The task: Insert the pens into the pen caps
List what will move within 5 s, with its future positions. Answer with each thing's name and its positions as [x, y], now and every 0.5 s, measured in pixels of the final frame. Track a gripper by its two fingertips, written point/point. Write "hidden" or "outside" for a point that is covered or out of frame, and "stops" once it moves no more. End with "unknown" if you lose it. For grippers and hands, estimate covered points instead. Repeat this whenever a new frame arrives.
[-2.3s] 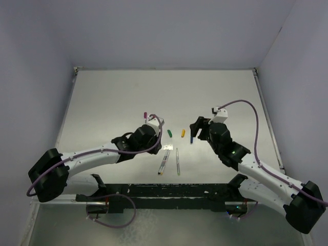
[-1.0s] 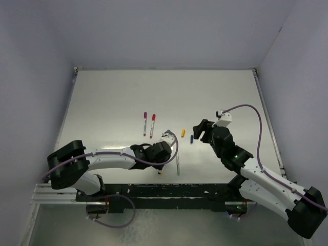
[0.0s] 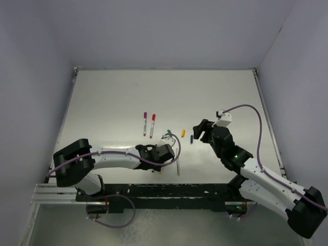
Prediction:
white pen with blue end: [160, 161] [161, 161] [161, 161] [161, 159] [161, 151] [160, 143] [162, 140] [162, 139] [166, 140] [173, 137] [181, 134]
blue pen cap: [192, 139] [192, 139] [192, 139] [192, 139] [192, 139] [192, 139] [192, 139] [192, 139] hidden hidden [190, 111]
robot's left gripper: [156, 163]/[159, 165] [160, 162]/[162, 163] [159, 164]/[162, 165] [160, 165]/[160, 165] [155, 154]/[155, 154] [160, 145]/[160, 145] [162, 144]/[162, 144] [161, 143]/[161, 143] [164, 143]/[164, 143] [177, 141]/[177, 141] [182, 137]/[182, 137]
robot's right gripper: [194, 127]/[206, 128] [195, 127]/[206, 129] [195, 128]/[207, 129] [198, 129]/[206, 130] [195, 134]/[201, 134] [191, 136]/[196, 136] [190, 136]/[195, 136] [191, 136]/[192, 136] [193, 127]/[194, 127] [193, 111]/[194, 111] [192, 105]/[193, 104]

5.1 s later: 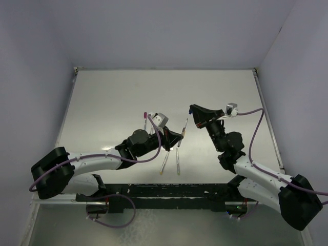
white pen with blue end: [183, 133] [183, 132] [182, 132] [182, 132] [182, 131] [181, 131] [179, 131] [177, 130] [175, 129] [171, 124] [164, 122]
blue pen cap: [190, 111] [189, 112] [188, 113] [187, 115] [186, 116] [183, 119] [181, 119] [180, 119] [178, 118] [173, 113] [166, 112]
robot's left gripper: [183, 136]/[183, 136] [182, 136]/[182, 136] [182, 135]/[182, 135] [182, 135]/[182, 135] [181, 134]/[181, 134] [181, 133]/[181, 133] [180, 132]/[180, 132] [178, 130]/[178, 130] [176, 131]/[176, 131] [172, 126]/[172, 126] [163, 121]/[163, 121]
robot's right gripper: [192, 104]/[193, 104] [190, 106]/[191, 105] [189, 107]/[190, 107] [188, 108]/[189, 108] [187, 109]/[188, 109] [183, 114]/[184, 114] [180, 115]/[181, 115] [179, 115]/[180, 115] [178, 116]/[178, 115] [183, 112]/[192, 110] [191, 120]/[203, 121]

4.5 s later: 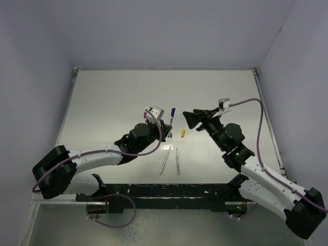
white pen with blue end: [171, 124] [164, 122] [162, 123] [161, 124] [160, 125] hidden hidden [160, 125] stops
blue pen cap: [173, 112] [166, 111] hidden hidden hidden hidden hidden [162, 116] stops
robot's left gripper: [171, 126]/[171, 126] [163, 121]/[163, 121] [161, 126]/[161, 126] [159, 127]/[162, 127] [159, 124]/[163, 124] [166, 131]/[170, 133] [162, 150]/[167, 153] [162, 159]/[167, 162] [158, 162]/[163, 164] [158, 162]/[162, 164] [157, 163]/[161, 165]
robot's right gripper: [184, 111]/[193, 109] [191, 121]/[204, 122] [192, 125]/[204, 126] [192, 127]/[204, 128] [191, 129]/[203, 131] [191, 128]/[196, 129] [186, 130]/[191, 130] [184, 128]/[190, 129] [184, 127]/[189, 128] stops

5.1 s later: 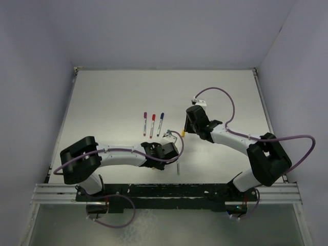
white pen with yellow end: [161, 159] hidden hidden hidden [156, 149] [158, 147] [158, 147] [162, 144] [170, 139] [180, 134] [181, 134]
yellow pen cap: [183, 133] [183, 133] [183, 133] hidden hidden hidden hidden hidden [186, 116] stops
robot's left gripper: [157, 163]/[161, 165] [162, 163]/[162, 163] [158, 160]/[158, 160] [155, 154]/[155, 154] [156, 150]/[156, 150] [158, 150]/[158, 150] [157, 150]/[157, 150] [161, 147]/[161, 147] [173, 142]/[173, 142] [181, 137]/[181, 137] [181, 137]/[181, 137]
robot's right gripper: [186, 126]/[190, 126] [187, 126]/[191, 127] [185, 129]/[191, 129] [181, 130]/[188, 130] [181, 133]/[186, 133] [181, 133]/[185, 132] [183, 132]/[184, 132] [183, 127]/[184, 127] [187, 117]/[188, 117] [187, 114]/[188, 114] [187, 112]/[188, 112]

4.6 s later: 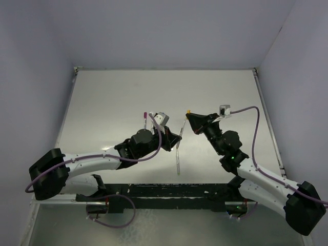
white pen with yellow end: [181, 134] [181, 134] [181, 133] [181, 133] [181, 133] [180, 132] [180, 132] [177, 131] [175, 129] [173, 128] [170, 121]
yellow pen cap: [188, 114] [187, 114] [187, 114] [186, 115] [186, 116] [185, 117] [183, 118] [180, 118] [178, 117] [176, 116] [173, 110]
robot's left gripper: [181, 137]/[181, 137] [181, 137]/[181, 137] [181, 137]/[181, 137] [181, 137]/[181, 137] [181, 137]/[181, 137] [180, 136]/[180, 136] [180, 135]/[180, 135] [177, 132]/[177, 132] [175, 131]/[175, 131] [173, 129]/[173, 129] [171, 119]/[171, 119]
robot's right gripper: [188, 113]/[188, 113] [187, 112]/[188, 112] [187, 113]/[188, 113] [187, 113]/[187, 113] [186, 115]/[187, 114] [185, 115]/[186, 115] [183, 117]/[184, 117] [179, 118]/[179, 118] [177, 118]/[178, 118] [174, 117]/[175, 117] [172, 120]/[179, 118]

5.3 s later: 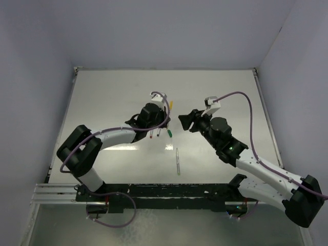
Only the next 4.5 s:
yellow pen cap: [171, 105] [171, 107] [170, 110] hidden hidden hidden hidden hidden [174, 114] [174, 114]
white pen with green end: [178, 161] [178, 161] [178, 161] [178, 161] [178, 161] [177, 161] [176, 161] [175, 161] [171, 160] [162, 159]
robot's left gripper: [169, 119]/[169, 119] [168, 117]/[168, 117] [165, 123]/[167, 123] [165, 123]/[169, 123] [171, 114]/[177, 116] [172, 151]/[180, 156] [171, 157]/[180, 163] [170, 159]/[178, 165] [169, 163]/[172, 165] [165, 163]/[165, 163]
robot's right gripper: [180, 116]/[188, 114] [187, 120]/[195, 120] [187, 122]/[195, 121] [186, 124]/[195, 123] [188, 123]/[197, 123] [205, 121]/[214, 123] [206, 120]/[216, 122] [204, 119]/[214, 121] stops

